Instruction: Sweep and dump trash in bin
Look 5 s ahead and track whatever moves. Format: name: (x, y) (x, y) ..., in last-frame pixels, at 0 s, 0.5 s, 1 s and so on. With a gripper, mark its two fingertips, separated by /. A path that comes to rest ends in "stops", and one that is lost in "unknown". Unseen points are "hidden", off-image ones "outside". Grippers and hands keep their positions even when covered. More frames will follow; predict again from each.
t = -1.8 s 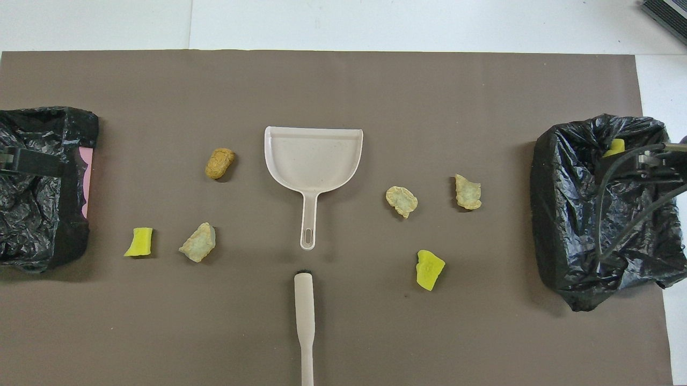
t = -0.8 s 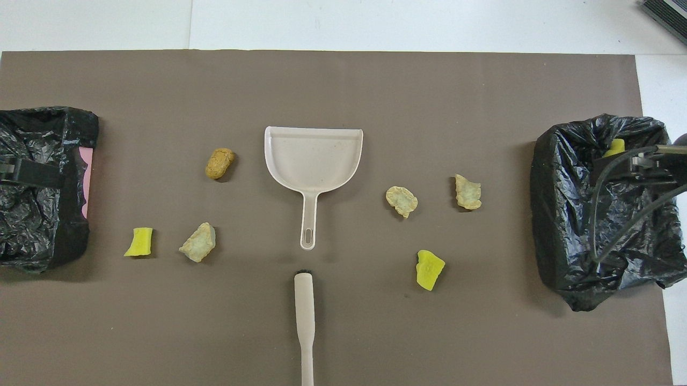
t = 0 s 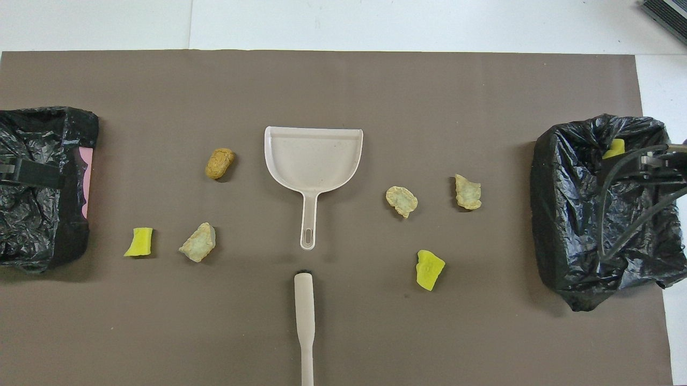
beige dustpan: (312, 172) (312, 172) (312, 172) (312, 172) (312, 172) (312, 172) (312, 172) (312, 172) (312, 172) (318, 173) (333, 165)
beige hand brush: (306, 328) (306, 328) (306, 328) (306, 328) (306, 328) (306, 328) (306, 328) (306, 328) (306, 328) (303, 328) (278, 322)
robot's left gripper: (56, 181)/outside (57, 181)/outside (57, 181)/outside (70, 186)/(9, 179) (203, 240)/(148, 232) (270, 307)/(218, 300) (288, 354)/(238, 346) (321, 372)/(275, 368) (326, 370)/(285, 369) (309, 369)/(298, 370) (291, 368)/(280, 370)
robot's right gripper: (664, 185)/(603, 178) (663, 186)/(602, 179) (616, 177)/(559, 176) (539, 155)/(488, 159) (447, 157)/(402, 157) (388, 183)/(345, 178) (338, 211)/(299, 203) (332, 214)/(300, 208) (326, 217)/(307, 213) (322, 218)/(308, 216) (336, 201)/(321, 200)

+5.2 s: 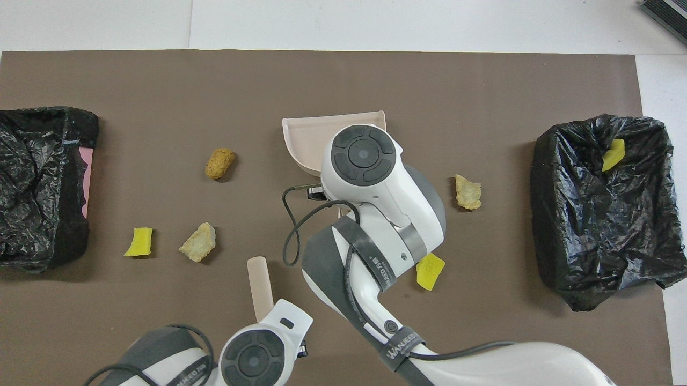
beige dustpan: (339, 162) (335, 178) (331, 206) (330, 223) (323, 226) (322, 223) (324, 219) (325, 216) (324, 211) stops
beige hand brush: (266, 320) (172, 286) (116, 286) (114, 298) (167, 290) (204, 281) (233, 272) (261, 263) (175, 235) (130, 240) (171, 247)
yellow sponge scrap: (140, 242) (140, 242) (140, 242) (140, 242) (157, 229) (164, 222) (168, 220) (171, 218) (171, 218) (171, 218) (192, 211)
large pale pastry piece: (199, 242) (199, 242) (199, 242) (199, 242) (199, 242) (227, 235) (264, 228) (302, 220) (301, 216) stops
robot's left gripper: (275, 351)/(263, 355) (189, 305)/(177, 312) (127, 304)/(115, 311) (130, 323)/(118, 330) (192, 314)/(181, 321) (240, 296)/(230, 301) (283, 303)/(272, 306) (274, 293)/(262, 295) (188, 262)/(176, 263) (131, 272)/(119, 274) (175, 276)/(163, 278)
robot's right gripper: (352, 193)/(337, 194) (373, 201)/(361, 210) (379, 210)/(376, 225) (378, 210)/(379, 224) (371, 211)/(372, 225) (370, 210)/(371, 224) (373, 210)/(373, 224) stops

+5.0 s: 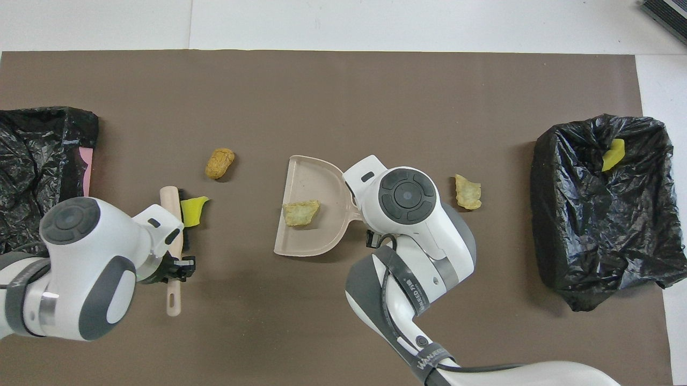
beige dustpan: (324, 208) (322, 206) (322, 206) (322, 204) (319, 199) (319, 198) (320, 200) (320, 200) (324, 198) (340, 189) (395, 187)
beige hand brush: (173, 248) (249, 257) (278, 259) (245, 228) (186, 196) (175, 188) (224, 205) (261, 227) (258, 231) (258, 237) (292, 274)
brown nugget: (220, 163) (220, 163) (220, 163) (220, 163) (220, 163) (230, 167) (264, 180) (294, 203) (302, 205) (317, 200) (372, 200)
yellow sponge scrap: (193, 210) (268, 217) (304, 215) (284, 196) (267, 187) (271, 189) (282, 199) (304, 224) (316, 228) (335, 223) (395, 225)
large pale pastry piece: (302, 212) (300, 210) (328, 207) (326, 203) (324, 199) (325, 198) (326, 201) (329, 205) (333, 202) (349, 195) (407, 191)
robot's left gripper: (179, 276)/(168, 278) (257, 285)/(246, 286) (291, 294)/(280, 293) (241, 257)/(229, 256) (174, 224)/(162, 222) (159, 216)/(148, 213) (218, 231)/(208, 227) (261, 262)/(251, 258) (252, 260)/(241, 257) (263, 264)/(251, 264) (301, 307)/(290, 307)
robot's right gripper: (375, 208)/(373, 222) (374, 209)/(371, 223) (373, 210)/(369, 223) (372, 209)/(369, 222) (369, 203)/(365, 216) (370, 204)/(366, 217) (372, 208)/(368, 221) (373, 208)/(369, 221) (377, 204)/(373, 218) (394, 192)/(392, 207) (467, 181)/(467, 197)

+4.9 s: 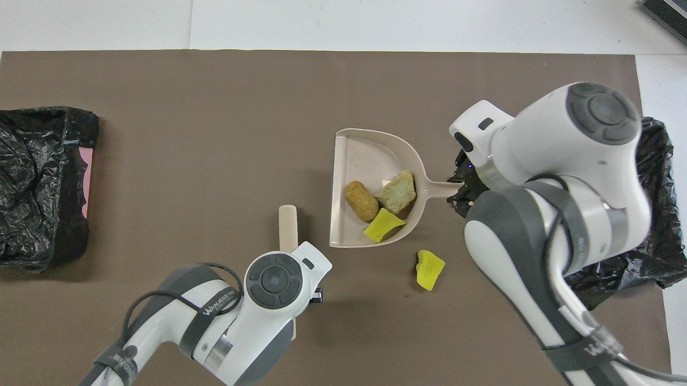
beige dustpan: (384, 188) (492, 191) (613, 203) (668, 193) (670, 192) (674, 197) (637, 190) (522, 177) (440, 168) (382, 160) (342, 163)
beige hand brush: (289, 269) (312, 307) (317, 316) (319, 319) stops
brown nugget: (361, 200) (467, 203) (586, 211) (651, 203) (623, 204) (627, 210) hidden hidden hidden (627, 210) (627, 210)
yellow sponge scrap: (383, 225) (494, 227) (614, 236) (674, 228) (649, 234) (629, 238) hidden hidden hidden (629, 238) (629, 238)
large pale pastry piece: (396, 192) (505, 191) (624, 200) (679, 193) (644, 196) (601, 205) (601, 205) (601, 205) hidden (601, 205) (601, 205)
robot's left gripper: (297, 300)/(286, 301) (322, 351)/(311, 352) (326, 353)/(314, 354) (327, 355)/(315, 356) (335, 354)/(304, 356) (318, 283)/(274, 281) (256, 196)/(208, 189) (136, 178)/(78, 171) (61, 184)/outside (36, 190)/outside (38, 191)/outside
robot's right gripper: (456, 182)/(455, 198) (569, 172)/(572, 188) outside outside outside outside outside (594, 182)/(590, 199) (495, 196)/(485, 207) (405, 200)/(391, 203) (337, 209)/(323, 208)

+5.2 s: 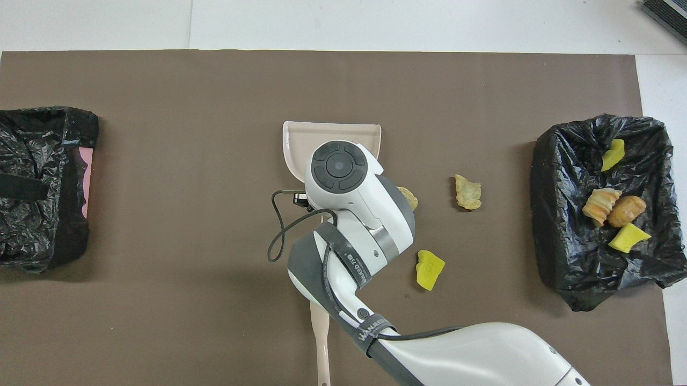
beige hand brush: (320, 323) (320, 323) hidden (320, 323) (320, 323) (324, 319) (346, 306) (406, 279) (466, 237) (505, 217) (485, 225)
pale pastry piece: (467, 192) (467, 192) (467, 192) (467, 192) (467, 192) (467, 192) (467, 192) (467, 192) (467, 192) (467, 192) (453, 196)
robot's left gripper: (38, 191)/outside (38, 191)/outside (38, 191)/outside (38, 191)/outside (51, 192)/outside (152, 200)/(94, 180) (259, 199)/(209, 185) (330, 203)/(288, 196) (350, 215)/(310, 209) (343, 219)/(314, 214) (331, 217)/(318, 215)
robot's right gripper: (339, 206)/(319, 204) (344, 222)/(301, 221) (339, 306)/(295, 309) (340, 356)/(304, 359) (335, 367)/(312, 368) (329, 366)/(318, 367) (350, 348)/(338, 347) (404, 326)/(392, 323) (473, 280)/(460, 279) (518, 257)/(505, 257) (500, 258)/(488, 259)

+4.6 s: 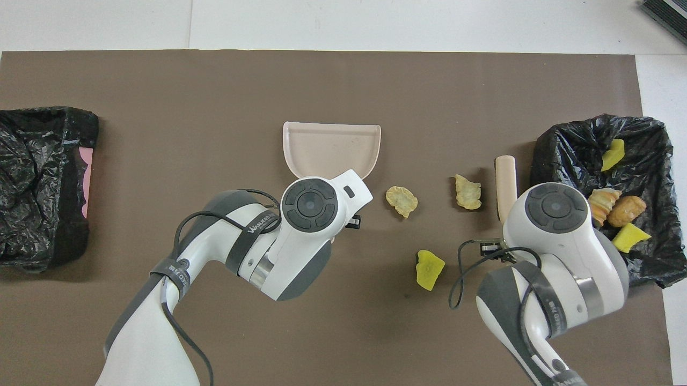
beige dustpan: (331, 166) (331, 157) (315, 176) (291, 193) (273, 207) (273, 218) (280, 228) (290, 239) (291, 246) stops
beige hand brush: (510, 217) (475, 228) (433, 234) (389, 243) (335, 247) (317, 245) (348, 246) hidden (441, 308) (380, 291) (320, 274)
pale pastry piece: (401, 200) (401, 200) (377, 201) (345, 210) (300, 227) (274, 242) (278, 258) (287, 268) (287, 274) stops
pale pastry piece: (467, 192) (448, 198) (406, 207) (365, 218) (314, 223) (281, 225) (286, 236) (295, 246) (296, 252) (295, 255) (287, 251)
yellow sponge scrap: (429, 269) (429, 269) hidden hidden (429, 269) (429, 269) hidden hidden (424, 270) (368, 256) (305, 236)
robot's left gripper: (338, 219)/(317, 216) (327, 213)/(313, 210) (269, 223)/(258, 213) (229, 219)/(224, 205) (201, 217)/(201, 203) (209, 232)/(209, 219) (210, 235)/(211, 221) (222, 244)/(224, 230) (223, 249)/(224, 235) stops
robot's right gripper: (517, 256)/(504, 256) (487, 262)/(476, 263) (445, 267)/(434, 269) (404, 277)/(394, 280) (355, 291)/(344, 294) (306, 287)/(294, 287) (375, 298)/(362, 295) (439, 342)/(426, 338) (448, 355)/(436, 350) (376, 332)/(365, 329) (316, 313)/(305, 312)

